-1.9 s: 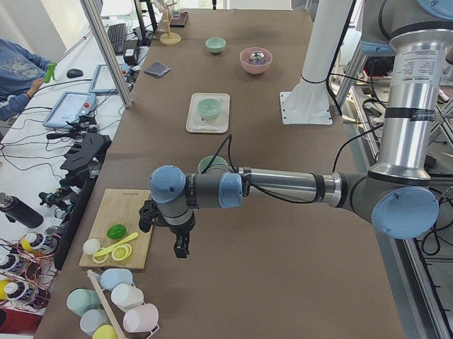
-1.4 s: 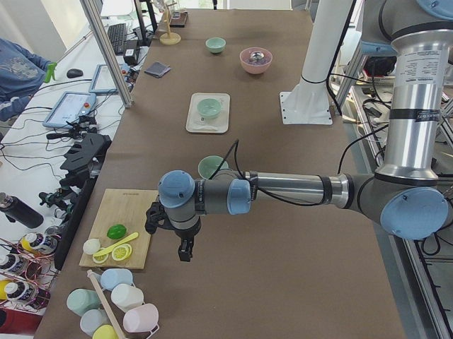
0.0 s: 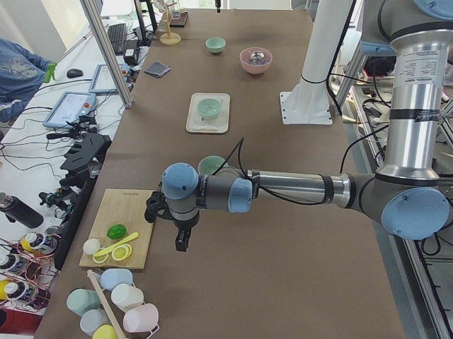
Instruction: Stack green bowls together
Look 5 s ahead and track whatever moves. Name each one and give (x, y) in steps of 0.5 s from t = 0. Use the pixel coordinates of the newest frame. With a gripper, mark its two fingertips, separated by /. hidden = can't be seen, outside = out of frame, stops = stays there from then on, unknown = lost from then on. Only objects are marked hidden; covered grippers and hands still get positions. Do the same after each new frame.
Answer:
green bowl: (215, 45) (215, 45) (215, 45) (215, 45) (214, 45) (211, 45) (205, 44) (201, 56) (198, 68) (201, 79) (203, 89)
robot's left gripper: (185, 246)/(192, 220) (182, 223)/(187, 199) (182, 202)/(185, 182) (184, 194)/(187, 175) (184, 193)/(187, 174) (183, 192)/(186, 173) (186, 190)/(189, 173) (196, 188)/(200, 172) (203, 188)/(207, 175) (209, 175)/(210, 173) (208, 164)/(208, 164)
robot's right gripper: (217, 10)/(215, 4) (216, 19)/(214, 14) (212, 29)/(210, 23) (212, 36)/(210, 31) (212, 39)/(211, 36) (209, 40)/(209, 39) (203, 35)/(203, 35) (198, 47)/(199, 47) (199, 62)/(199, 62) (203, 72)/(203, 72) (206, 84)/(206, 84)

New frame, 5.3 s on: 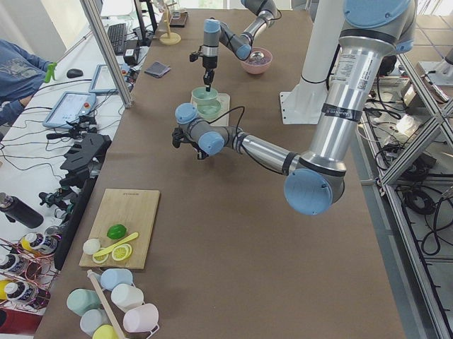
green bowl: (205, 95) hidden hidden (209, 107) stops
green bowl: hidden hidden (191, 112) (195, 102) (203, 102) (208, 104) stops
robot's left gripper: (206, 156)/(207, 155) (201, 141)/(201, 140) (195, 125)/(195, 124) (196, 112)/(196, 111) (205, 106)/(205, 106) (212, 106)/(211, 105) (213, 108)/(212, 103) (197, 118)/(196, 101) (180, 157)/(184, 139) (173, 213)/(183, 194) (176, 248)/(185, 224)
robot's right gripper: (207, 90)/(207, 89) (210, 94)/(210, 93) (212, 88)/(215, 85) (203, 63)/(209, 60) (198, 50)/(202, 47) (196, 46)/(200, 43) (194, 42)/(197, 39) (190, 35)/(193, 32) (193, 23)/(194, 18) (197, 13)/(195, 6) (202, 10)/(200, 4)

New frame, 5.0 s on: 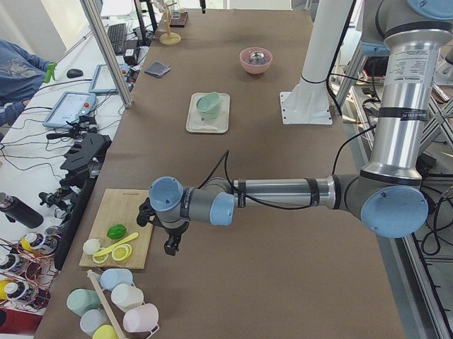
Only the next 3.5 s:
robot's left gripper: (176, 248)/(185, 224) (180, 259)/(190, 233) (181, 252)/(188, 226) (184, 252)/(189, 226) (190, 260)/(193, 233) (190, 256)/(193, 230) (195, 257)/(197, 231) (195, 255)/(198, 229)

